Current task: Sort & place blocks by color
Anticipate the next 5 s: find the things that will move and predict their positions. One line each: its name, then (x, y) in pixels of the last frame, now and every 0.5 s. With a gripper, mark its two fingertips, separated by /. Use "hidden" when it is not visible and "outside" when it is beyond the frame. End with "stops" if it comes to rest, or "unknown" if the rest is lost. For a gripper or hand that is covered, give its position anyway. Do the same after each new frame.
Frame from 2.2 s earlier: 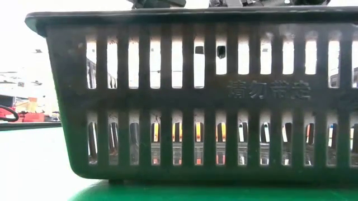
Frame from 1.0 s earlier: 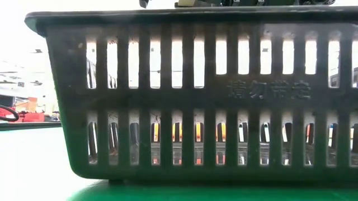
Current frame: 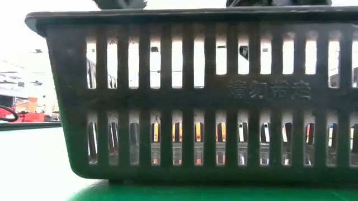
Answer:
brown cardboard box: hidden hidden hidden (247, 3) (212, 110) (205, 137) stops
left gripper: (147, 50)/(157, 50) (126, 54)/(140, 53) (105, 58)/(124, 55) (95, 69)/(114, 67) (100, 77)/(118, 75) (101, 80)/(119, 78) (102, 83)/(120, 81) (102, 83)/(120, 81) (102, 75)/(117, 73) (110, 55)/(124, 48) outside
right gripper: (220, 47)/(245, 58) (230, 50)/(254, 62) (239, 53)/(262, 67) (244, 58)/(266, 71) (246, 60)/(269, 73) (238, 57)/(263, 73) (215, 59)/(246, 71) (215, 59)/(246, 71) (202, 63)/(228, 70) outside outside

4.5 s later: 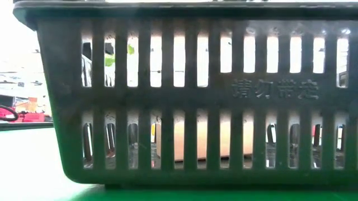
left gripper: (110, 55)/(124, 48) outside outside outside outside outside (109, 46)/(133, 44) stops
right gripper: outside outside outside outside (247, 70)/(271, 71) (260, 71)/(283, 74) (270, 69)/(292, 75) (268, 74)/(290, 79) (263, 78)/(284, 81) (257, 78)/(277, 81) (251, 77)/(270, 80)

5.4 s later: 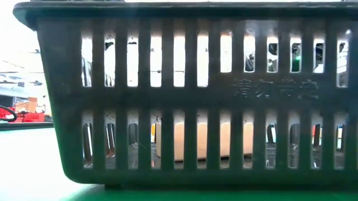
left gripper: (109, 46)/(133, 44) (109, 46)/(129, 44) (109, 46)/(125, 44) (109, 46)/(123, 45) stops
right gripper: (247, 75)/(266, 79) (232, 71)/(248, 76) (217, 67)/(230, 73) (207, 67)/(219, 73) (204, 73)/(217, 78) (202, 79)/(216, 82) (208, 81)/(223, 83) (228, 77)/(242, 79) (239, 73)/(254, 76) (243, 67)/(259, 74) (246, 63)/(262, 71)

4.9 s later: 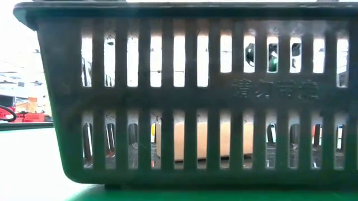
right gripper: (246, 63)/(263, 73) (233, 61)/(247, 65) (213, 55)/(223, 57) (191, 53)/(201, 55) outside (198, 56)/(209, 59) (214, 64)/(232, 67) (233, 69)/(256, 71) (248, 69)/(270, 72) (257, 69)/(280, 73) (271, 71)/(294, 74)

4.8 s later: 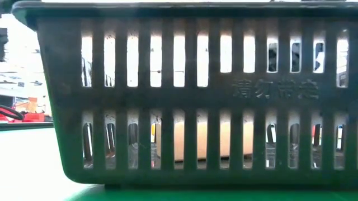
right gripper: (270, 69)/(293, 73) (274, 72)/(296, 76) (278, 76)/(300, 79) (280, 78)/(301, 81) (274, 78)/(297, 81) (294, 78)/(314, 82) (296, 77)/(318, 83) (297, 76)/(321, 81) (298, 69)/(321, 75) (305, 61)/(323, 71) outside

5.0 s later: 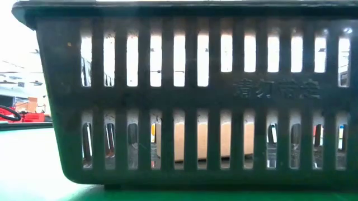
red block: hidden hidden hidden hidden hidden hidden hidden (207, 61) (203, 72) (203, 77) hidden
right gripper: outside outside outside outside (272, 73)/(294, 75) (269, 70)/(289, 74) (246, 61)/(264, 67) (202, 50)/(221, 57) (200, 59)/(213, 69) (210, 65)/(226, 74) (262, 68)/(277, 73)

